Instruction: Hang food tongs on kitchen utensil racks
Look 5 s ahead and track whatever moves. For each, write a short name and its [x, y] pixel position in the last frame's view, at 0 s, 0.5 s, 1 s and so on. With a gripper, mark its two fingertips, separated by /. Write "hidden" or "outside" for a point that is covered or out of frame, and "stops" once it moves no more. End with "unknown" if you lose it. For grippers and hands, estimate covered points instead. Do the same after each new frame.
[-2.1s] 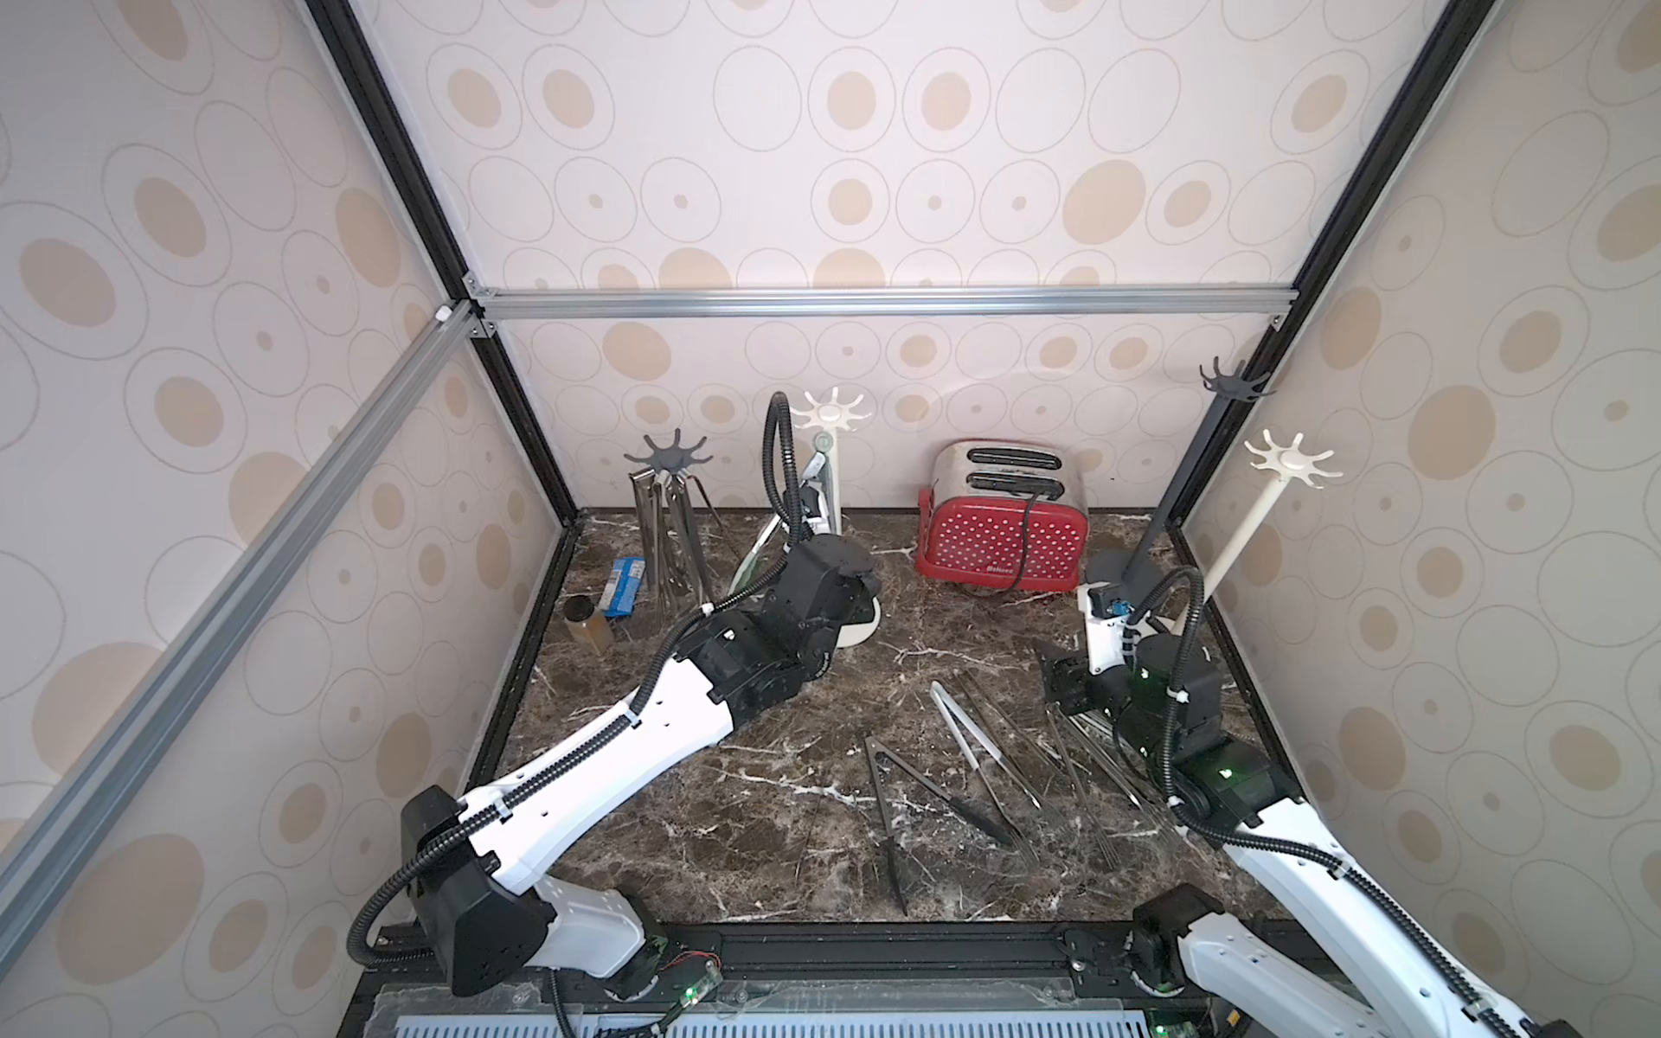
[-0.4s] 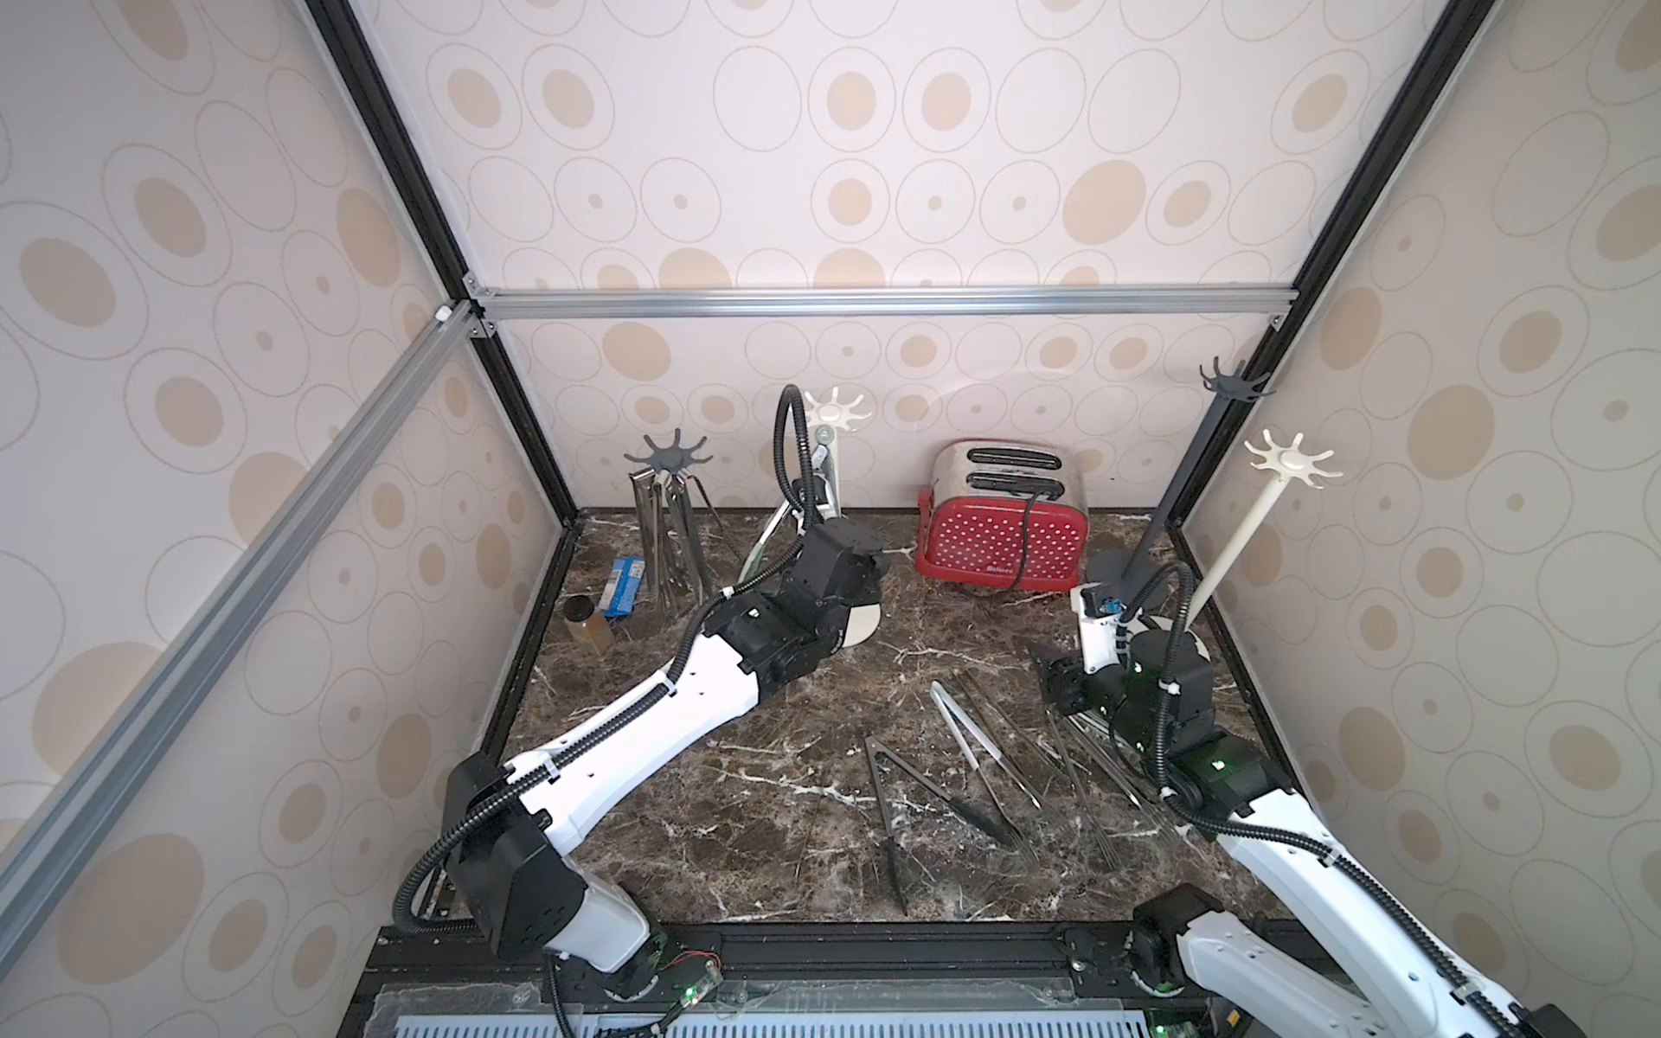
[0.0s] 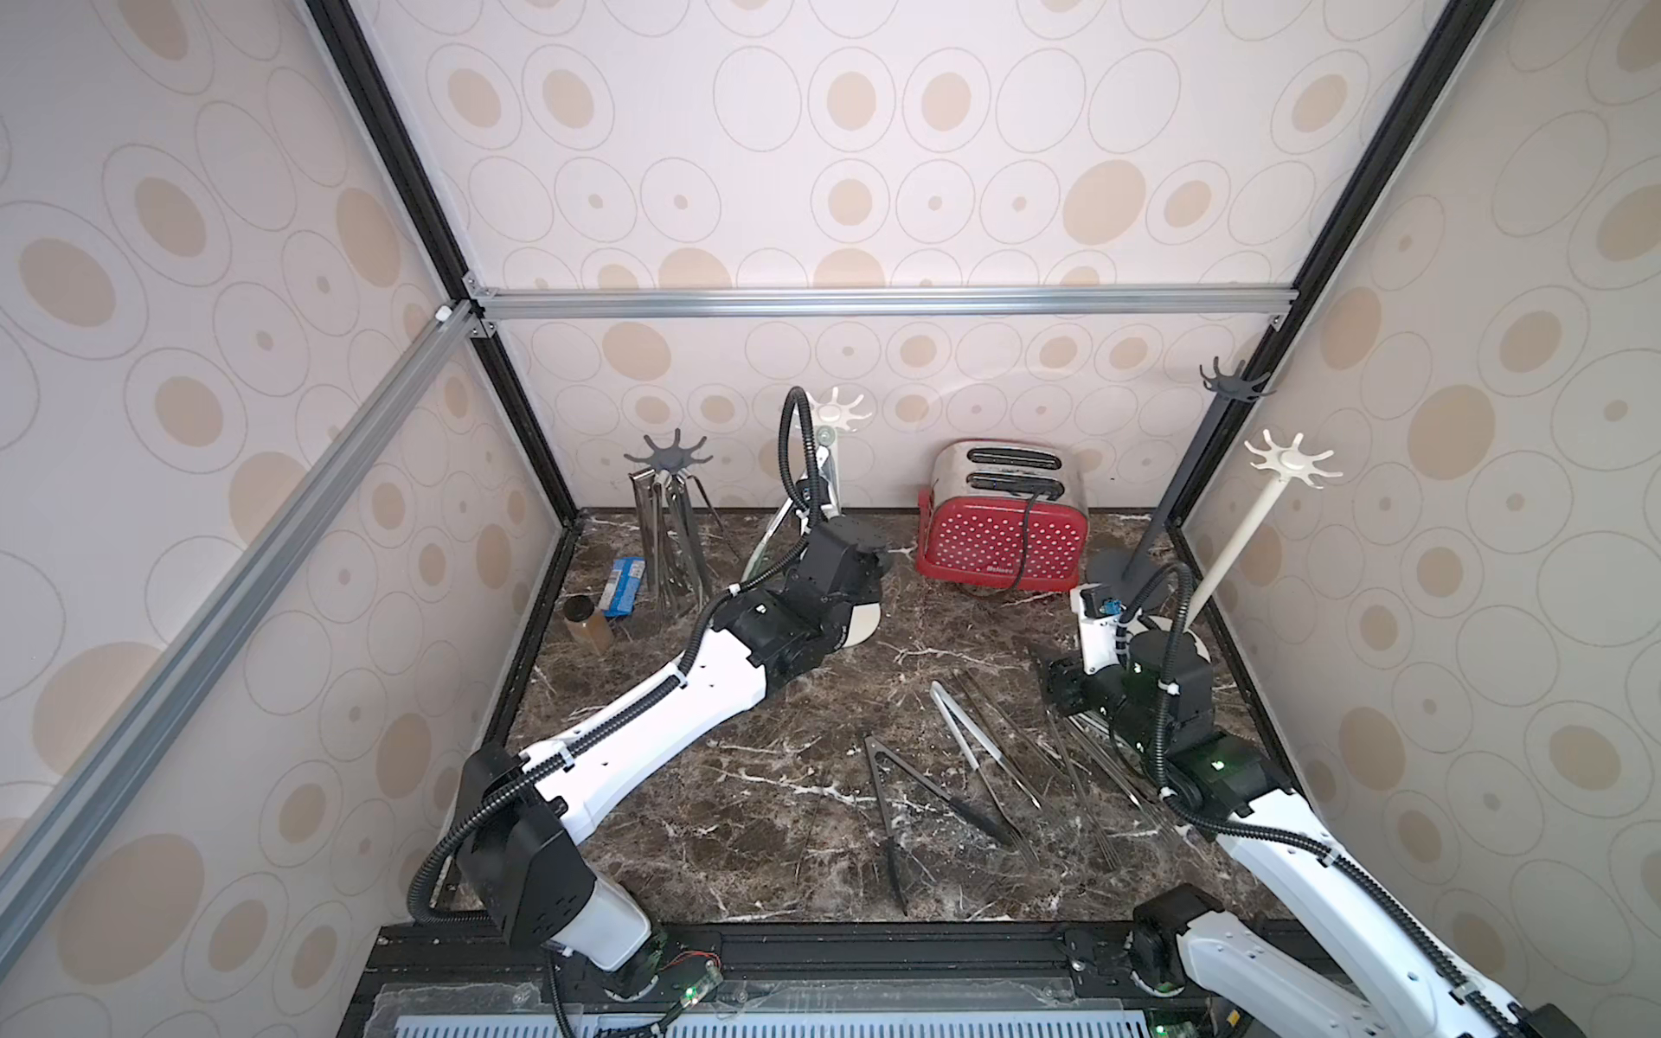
green-tipped tongs: [807, 516] [820, 509] [833, 498] [833, 496] [831, 492] [826, 503] [823, 511] [823, 509] [827, 501] stops
robot's left gripper: [844, 549]/[848, 547] [843, 548]/[856, 545] [839, 543]/[861, 539] [810, 549]/[848, 543] [789, 607]/[823, 604] [779, 635]/[811, 632] [784, 654]/[815, 651] [794, 655]/[823, 653] stops
robot's right gripper: [1033, 643]/[1078, 631] [1033, 643]/[1079, 631] [1033, 643]/[1078, 631] [1037, 649]/[1083, 640] [1079, 655]/[1125, 652] [1100, 683]/[1142, 678] [1132, 683]/[1163, 676] [1135, 695]/[1152, 684] [1126, 695]/[1140, 682] [1102, 675]/[1113, 666] [1078, 659]/[1089, 651]

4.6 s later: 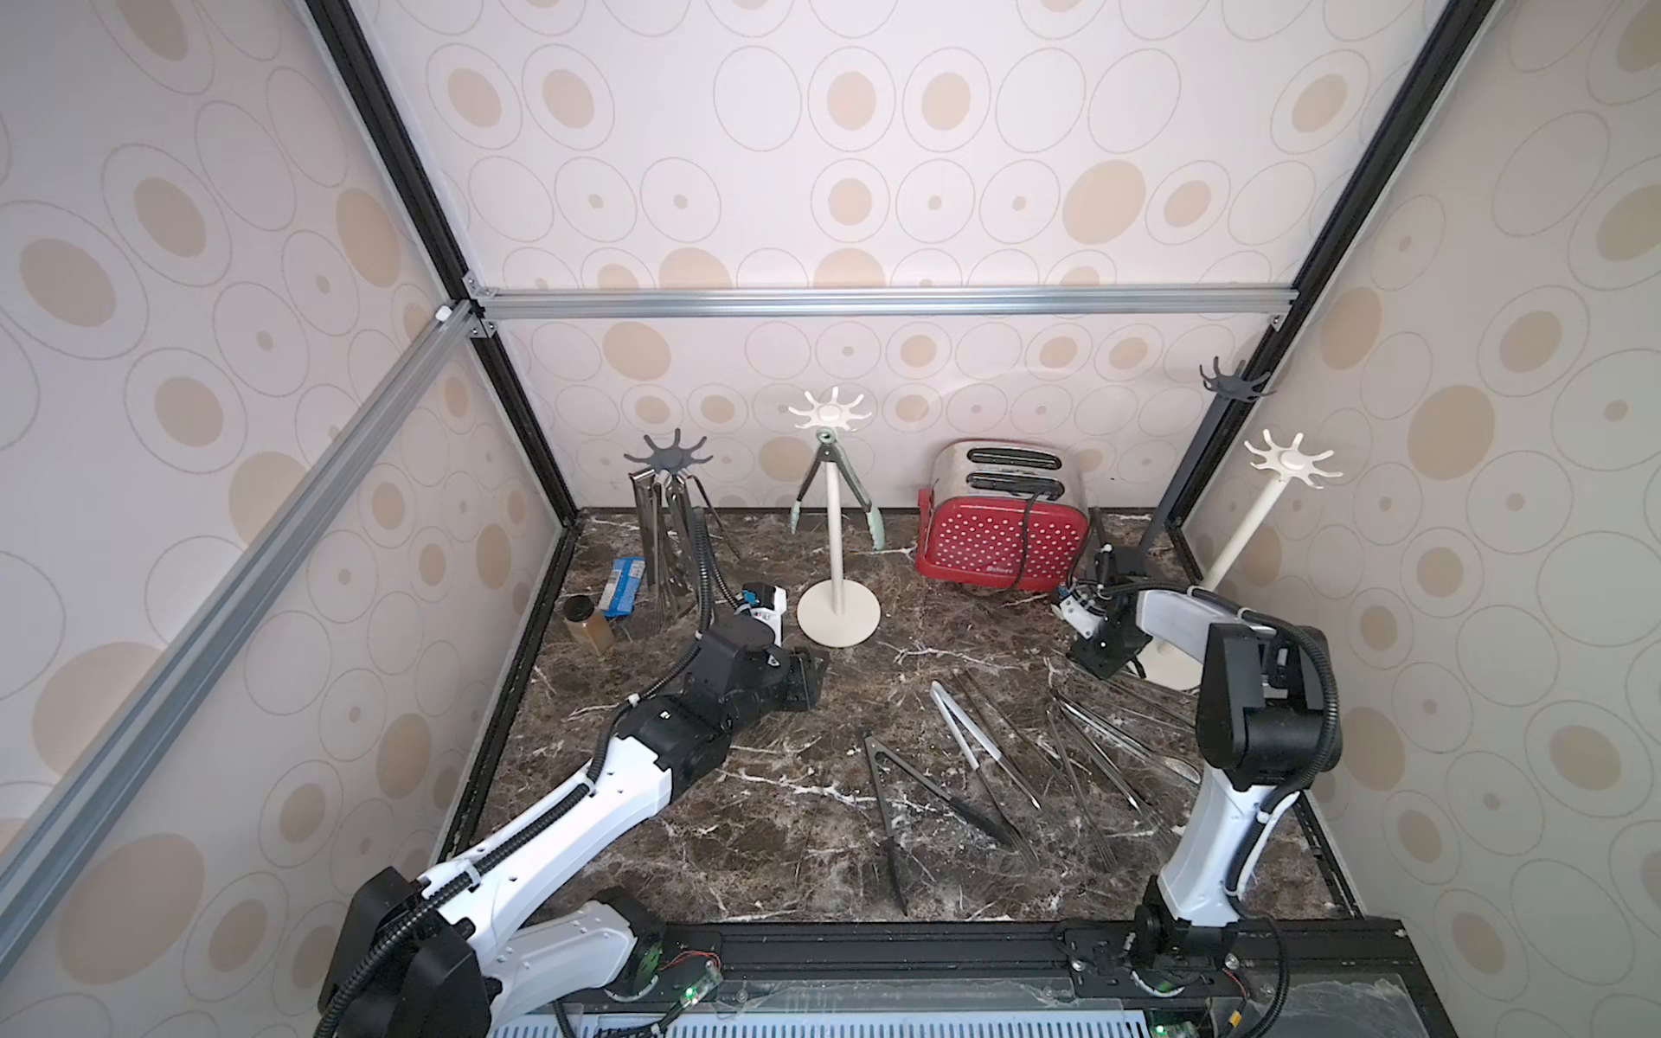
broad steel tongs: [1132, 740] [1132, 740] [1132, 734] [1132, 708] [1132, 676] [1132, 636] [1043, 573] [955, 519] [919, 485] [899, 482] [889, 489]
robot's right gripper: [1090, 668]/[1102, 659] [1084, 661]/[1096, 653] [1103, 672]/[1114, 663] [1114, 675]/[1118, 672] [1115, 666]/[1115, 665] [1128, 614]/[1128, 614] [1051, 556]/[1051, 556] [964, 501]/[964, 501] [917, 468]/[917, 468] [898, 459]/[898, 459] [888, 466]/[888, 466]

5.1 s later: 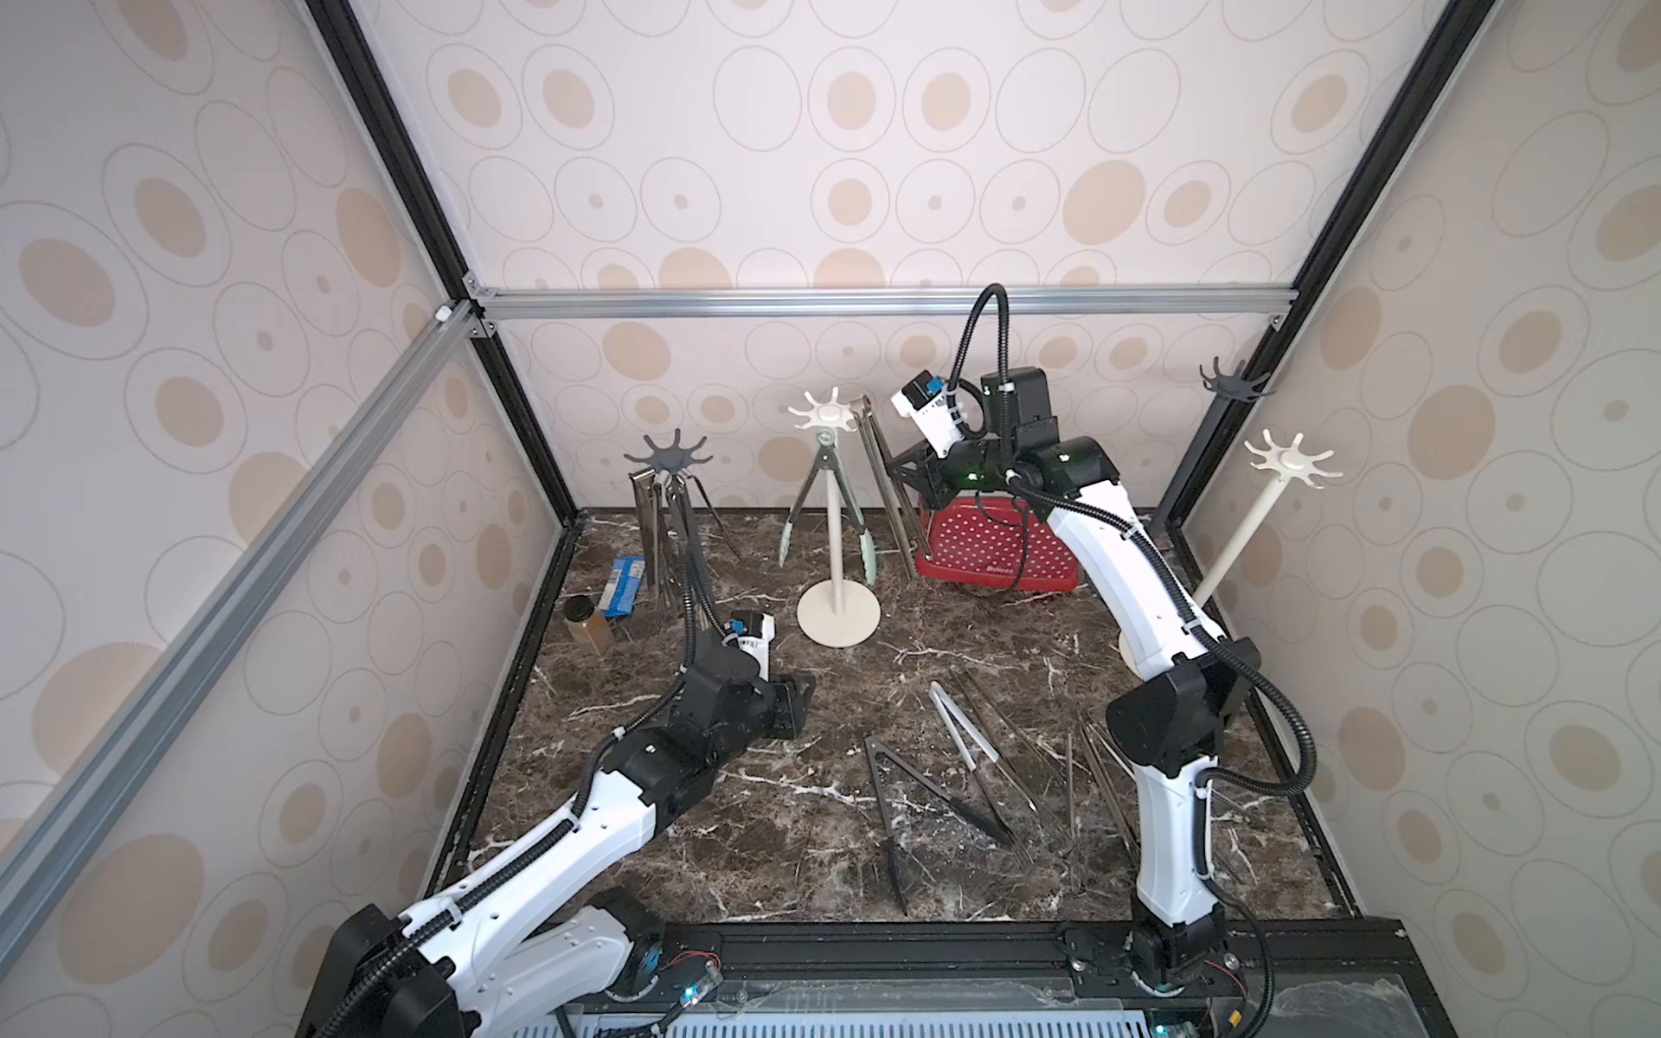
robot's left gripper: [789, 680]/[814, 679] [788, 680]/[813, 679] [786, 681]/[812, 679] [785, 683]/[811, 681] [782, 683]/[808, 682] [780, 686]/[807, 685] [779, 706]/[808, 705] [783, 754]/[812, 753] [799, 784]/[826, 789] [806, 800]/[829, 806] [817, 808]/[833, 812]
robot's right gripper: [887, 468]/[887, 468] [885, 479]/[885, 479] [877, 484]/[877, 484] [874, 482]/[874, 482] [870, 492]/[876, 487] [869, 504]/[882, 492] [889, 525]/[911, 505] [952, 559]/[980, 541] [1015, 602]/[1049, 587] [1033, 625]/[1067, 612] [1038, 628]/[1073, 615]

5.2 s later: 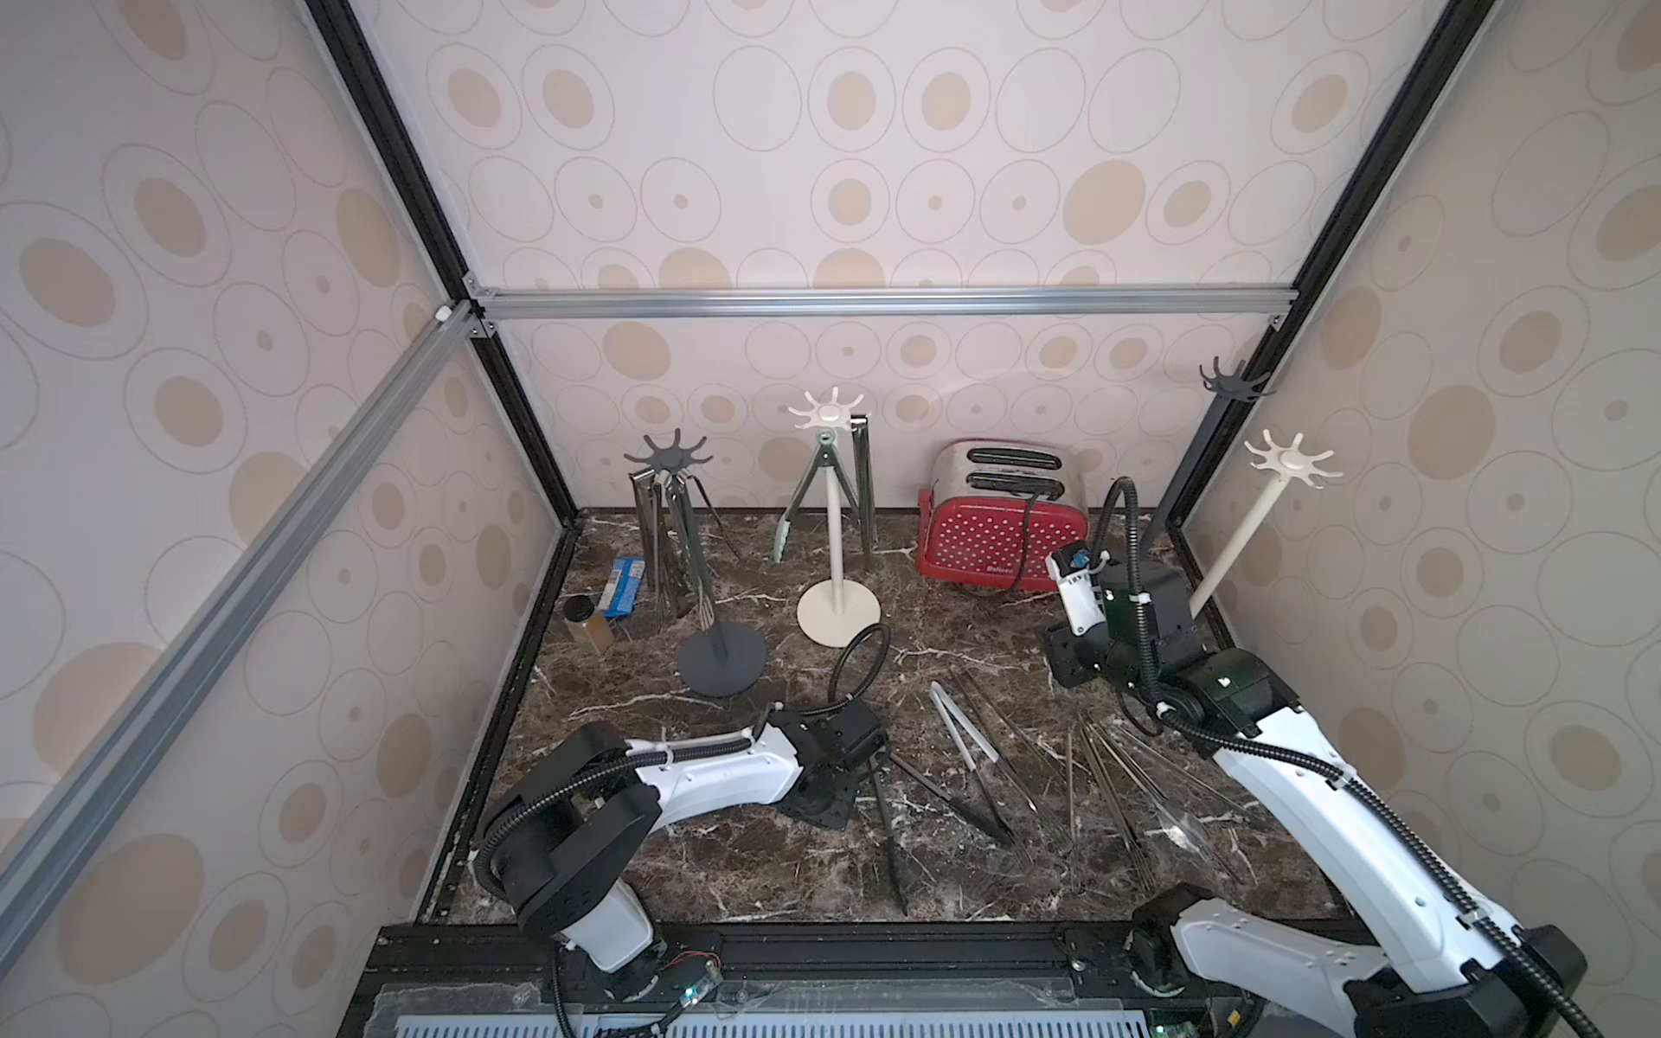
thin steel tongs: [841, 815] [841, 815] [841, 812] [854, 758] [834, 637] [815, 521] [817, 494] [810, 488] [809, 485] [810, 495] [810, 502]
robot's left gripper: [820, 809]/[832, 812] [823, 807]/[826, 808] [809, 803]/[809, 803] [811, 704]/[811, 704] [808, 582]/[808, 582] [787, 493]/[787, 493] [794, 469]/[794, 469] [777, 454]/[777, 454] [786, 460]/[786, 460] [788, 463]/[788, 463] [788, 473]/[789, 473]

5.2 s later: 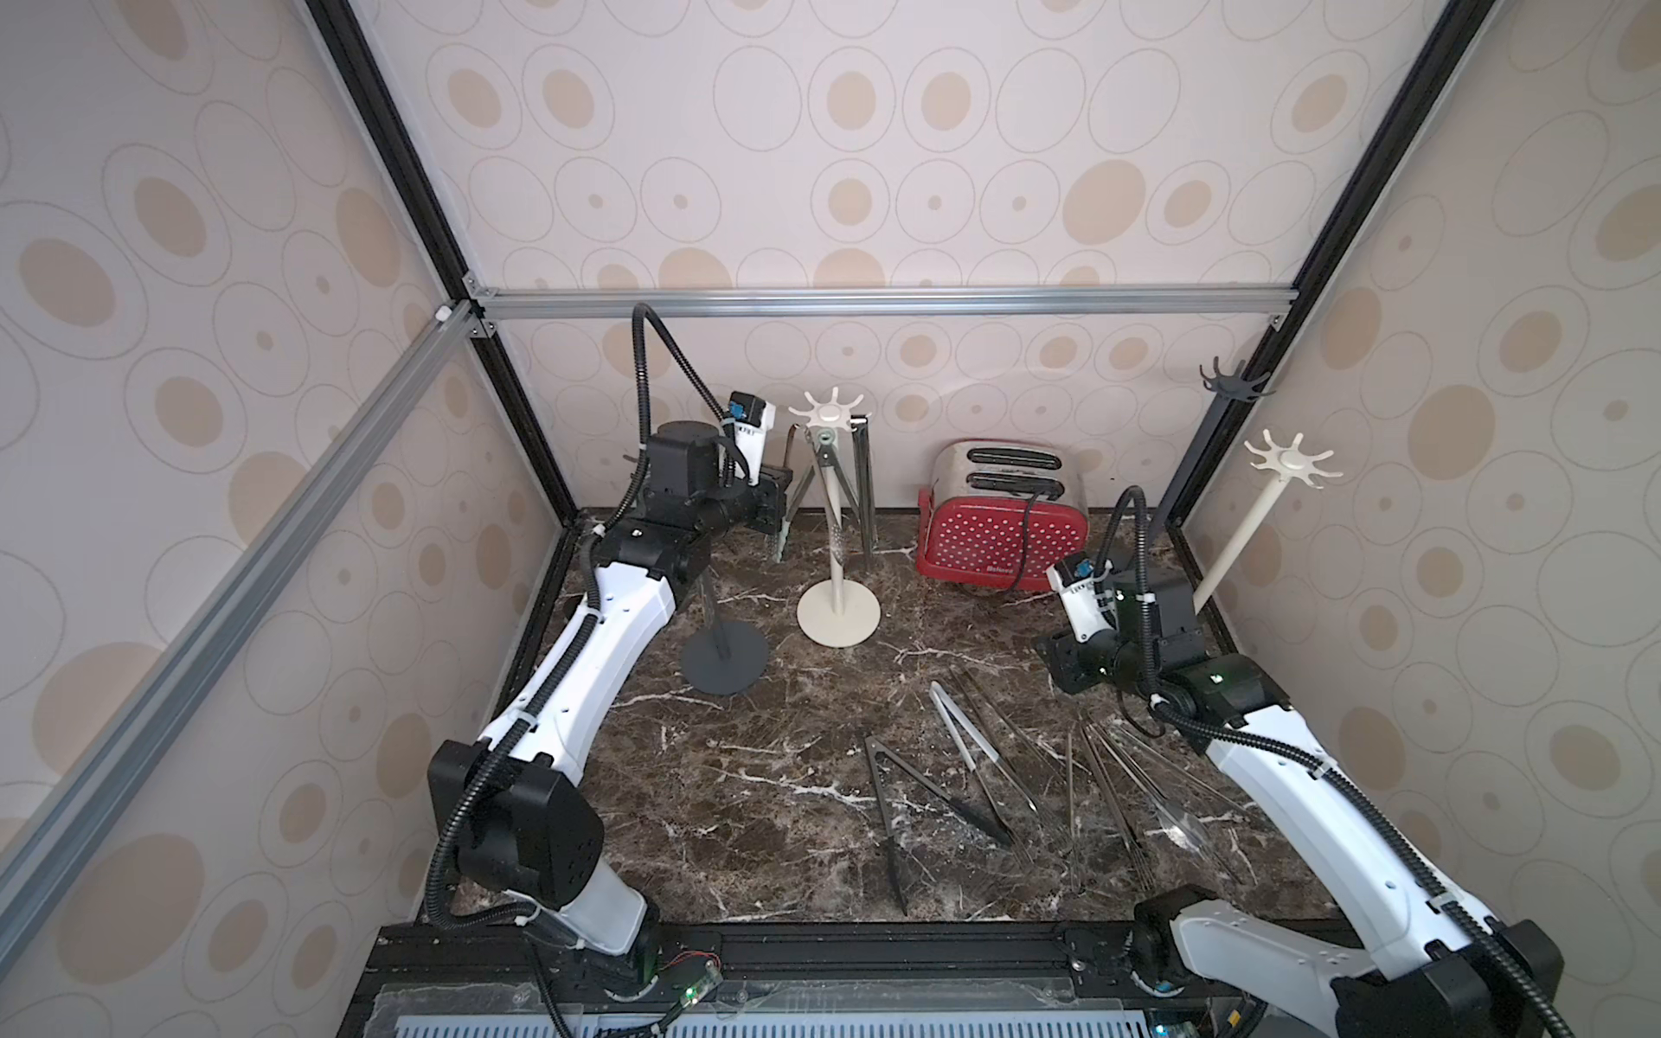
thin steel tongs: [810, 503] [808, 542] [797, 609] [794, 625] [794, 625] [794, 625] [795, 626] [800, 632] [805, 638] [808, 655] [815, 699]
robot's left gripper: [788, 473]/[790, 474] [786, 476]/[794, 477] [785, 486]/[795, 488] [788, 482]/[805, 488] [810, 578]/[829, 585] [823, 693]/[852, 699] [824, 686]/[855, 689] [820, 672]/[848, 674] [829, 667]/[842, 668] [827, 675]/[828, 675] [832, 716]/[833, 716]

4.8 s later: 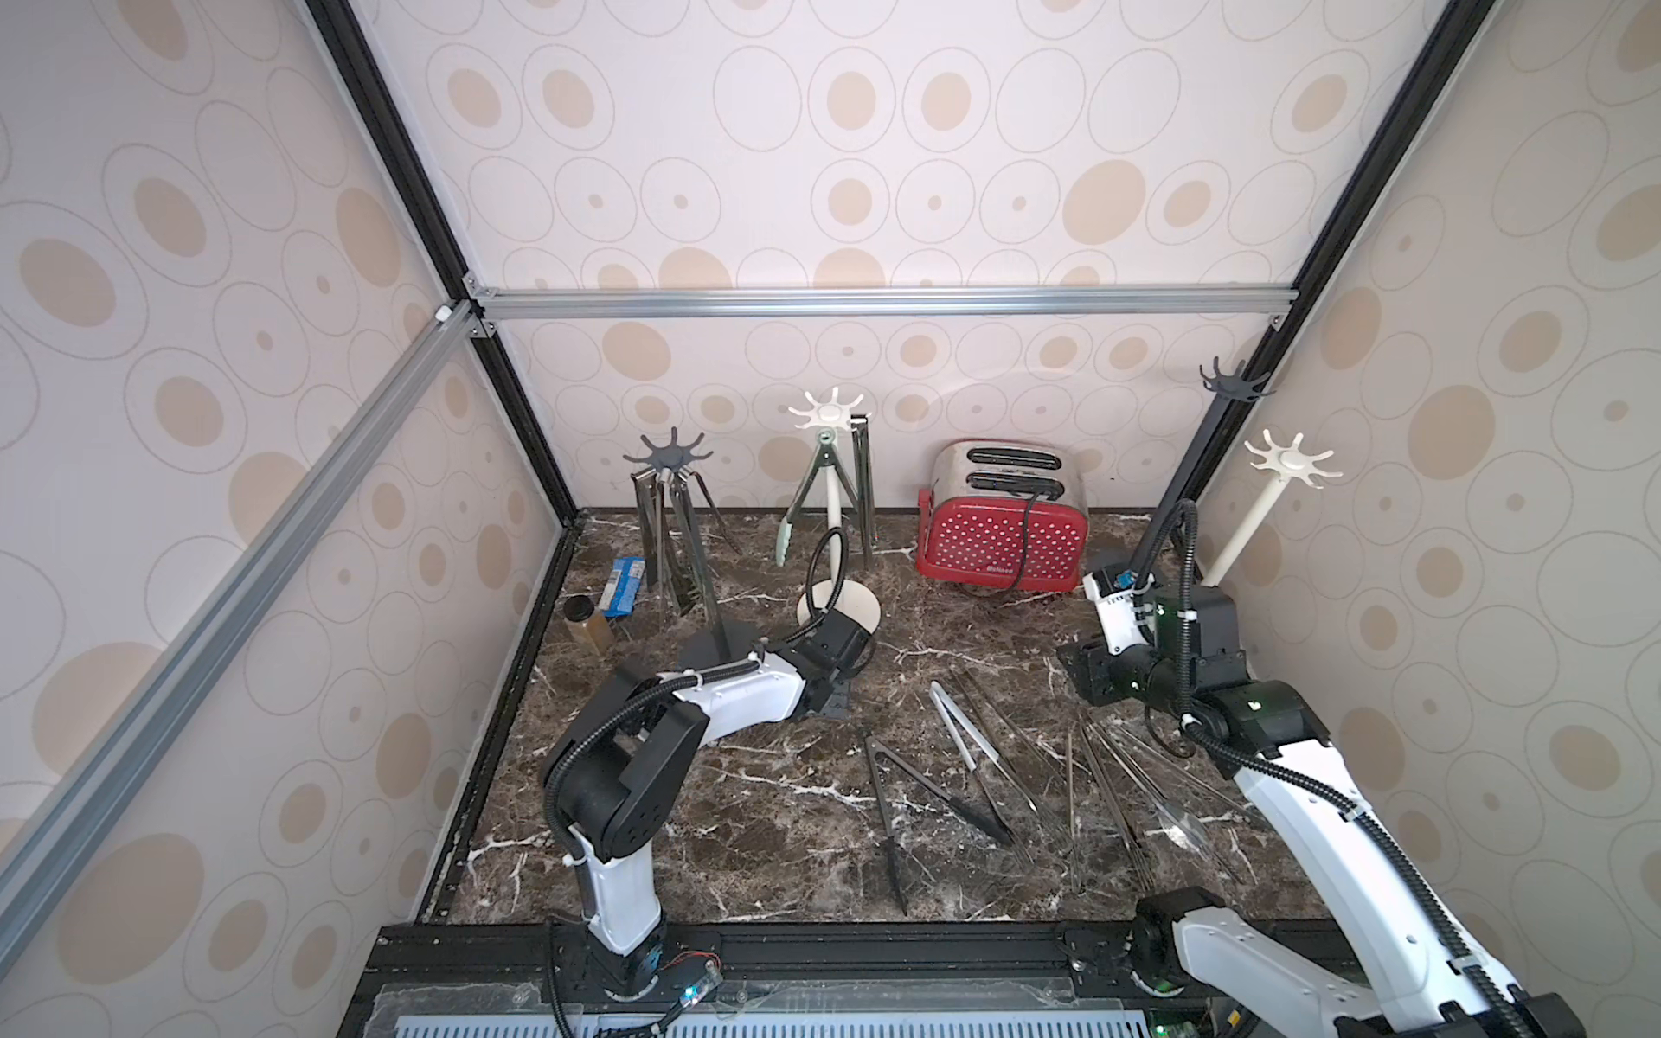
thin steel tongs: [812, 680] [820, 728] [824, 730] [828, 729] [828, 729] [836, 719] [823, 623] [826, 549] [824, 517] [813, 509] [799, 496]
robot's left gripper: [822, 693]/[822, 693] [820, 748]/[822, 748] [806, 753]/[831, 755] [822, 725]/[841, 727] [829, 719]/[829, 719] [837, 702]/[837, 702] [823, 605]/[823, 605] [824, 526]/[824, 526] [832, 490]/[832, 490] [820, 491]/[821, 491] [811, 476]/[812, 476]

